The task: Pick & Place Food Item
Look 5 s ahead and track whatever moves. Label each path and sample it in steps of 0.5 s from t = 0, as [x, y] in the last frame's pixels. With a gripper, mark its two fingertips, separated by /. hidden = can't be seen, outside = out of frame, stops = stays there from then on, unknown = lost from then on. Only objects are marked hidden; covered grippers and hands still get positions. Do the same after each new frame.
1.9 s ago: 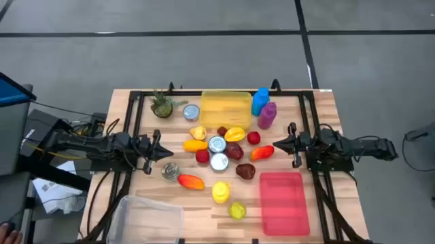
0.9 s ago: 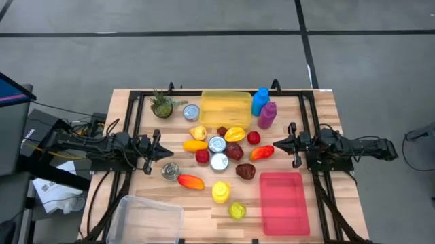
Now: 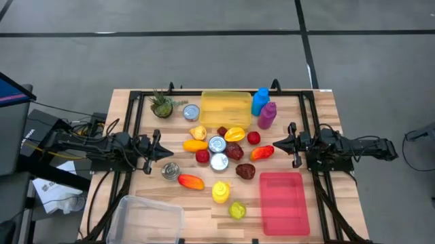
robot's left gripper: [174, 154]/[174, 154] [173, 152]/[173, 152] [172, 150]/[172, 151] [173, 150]/[172, 152] [174, 145]/[171, 156] [175, 146]/[173, 157] stops
robot's right gripper: [273, 144]/[273, 144] [273, 143]/[273, 143] [275, 136]/[275, 136] [273, 133]/[273, 130] [267, 120]/[273, 109] [265, 99]/[273, 87] [270, 110]/[278, 97] [269, 108]/[277, 95] [268, 111]/[276, 98] [268, 110]/[275, 101] [267, 113]/[270, 106]

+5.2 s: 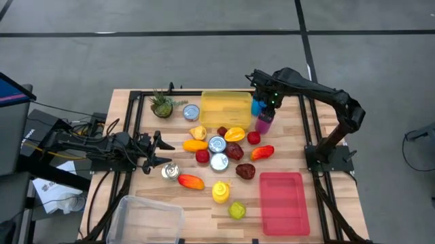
purple squeeze bottle: [264, 121] [267, 123] [258, 119] [244, 115] [242, 113] [242, 114] stops
robot's right gripper: [266, 115]/[270, 108] [270, 116]/[273, 109] [265, 115]/[269, 106] [252, 111]/[254, 102] [247, 105]/[249, 97] [244, 111]/[245, 103] [244, 113]/[245, 102] [242, 113]/[243, 101] [245, 98]/[248, 86] [258, 81]/[267, 73] [253, 88]/[264, 78]

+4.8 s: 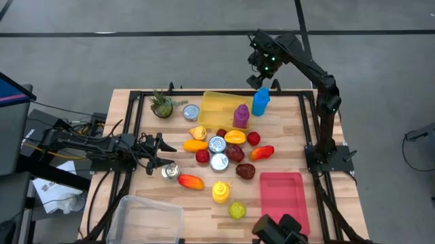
blue squeeze bottle: [260, 102] [260, 102] [260, 103] [258, 107] [258, 108] [261, 107] [260, 107] [261, 109] [263, 108] [264, 105] [262, 81]
robot's right gripper: [252, 87]/[262, 78] [260, 93]/[272, 83] [258, 97]/[269, 86] [261, 97]/[271, 86] [257, 93]/[269, 86] [248, 94]/[261, 88] [256, 94]/[269, 88] [256, 107]/[268, 103] [258, 109]/[268, 104] [263, 102]/[265, 102] [260, 80]/[262, 79]

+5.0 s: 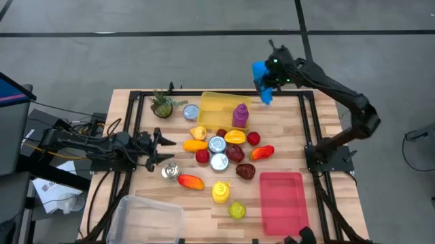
blue squeeze bottle: [262, 81] [230, 62] [205, 75] [204, 96] [202, 117] [195, 126] [195, 129] [196, 129] [195, 128] [195, 130] [187, 129]
robot's left gripper: [177, 143]/[175, 154] [180, 128]/[181, 139] [196, 112]/[199, 123] [182, 106]/[185, 118] [179, 111]/[182, 124] [183, 115]/[184, 128] [186, 118]/[187, 131] [187, 119]/[187, 131] [188, 114]/[189, 129] [191, 119]/[192, 134] [194, 122]/[194, 136]
robot's right gripper: [260, 80]/[262, 79] [227, 65]/[228, 64] [201, 79]/[202, 77] [206, 100]/[207, 98] [206, 119]/[206, 117] [194, 129]/[194, 127] [194, 131]/[194, 130] [195, 134]/[195, 132] [194, 132]/[193, 131] [198, 137]/[197, 135] [192, 136]/[192, 135]

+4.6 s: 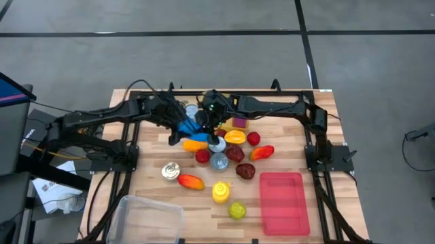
blue squeeze bottle: [194, 131] [185, 128] [175, 125] [166, 123] [157, 119] [149, 115] [147, 113] [153, 113] [160, 113] [165, 115] [174, 121]
robot's left gripper: [192, 121]/[192, 135] [193, 123]/[193, 135] [178, 120]/[179, 131] [160, 111]/[162, 123] [144, 103]/[147, 115] [145, 105]/[147, 118] [149, 105]/[151, 117] [163, 104]/[164, 116] [165, 105]/[166, 117] [157, 107]/[159, 122] [146, 113]/[147, 130]
robot's right gripper: [193, 135]/[193, 133] [192, 136]/[191, 134] [187, 136]/[185, 129] [179, 133]/[175, 121] [179, 130]/[174, 117] [181, 120]/[176, 103] [180, 117]/[176, 98] [180, 120]/[176, 102] [179, 118]/[176, 108] [179, 120]/[176, 110] [187, 127]/[184, 119]

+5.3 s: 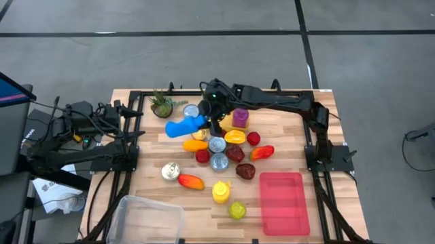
blue squeeze bottle: [186, 126] [206, 115] [215, 107] [214, 94] [220, 88] [233, 91] [243, 94] [243, 97] [242, 98] stops
robot's left gripper: [146, 114]/[148, 131] [148, 116]/[150, 133] [150, 115]/[152, 132] [150, 114]/[152, 131] [150, 115]/[152, 131] [150, 115]/[152, 131] [150, 115]/[152, 131] [157, 114]/[160, 130] [200, 108]/[205, 120] [204, 101]/[209, 112] [205, 103]/[209, 114]
robot's right gripper: [199, 128]/[198, 120] [220, 117]/[220, 108] [228, 110]/[228, 102] [222, 100]/[223, 92] [240, 84]/[242, 75] [250, 87]/[253, 80] [251, 96]/[254, 89] [251, 100]/[252, 93] stops

